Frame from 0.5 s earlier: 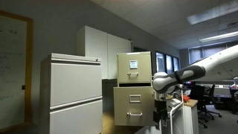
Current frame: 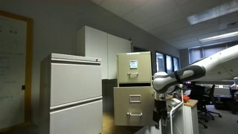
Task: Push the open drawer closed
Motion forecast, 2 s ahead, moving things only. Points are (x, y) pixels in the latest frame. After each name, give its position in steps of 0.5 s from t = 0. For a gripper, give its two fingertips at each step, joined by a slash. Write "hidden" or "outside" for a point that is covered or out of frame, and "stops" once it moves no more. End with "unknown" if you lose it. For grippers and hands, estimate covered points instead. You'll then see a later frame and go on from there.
gripper: (164, 125)/(158, 128) (161, 122)/(154, 126) (150, 119)/(147, 121) (141, 109)/(141, 109) (141, 102)/(141, 102)

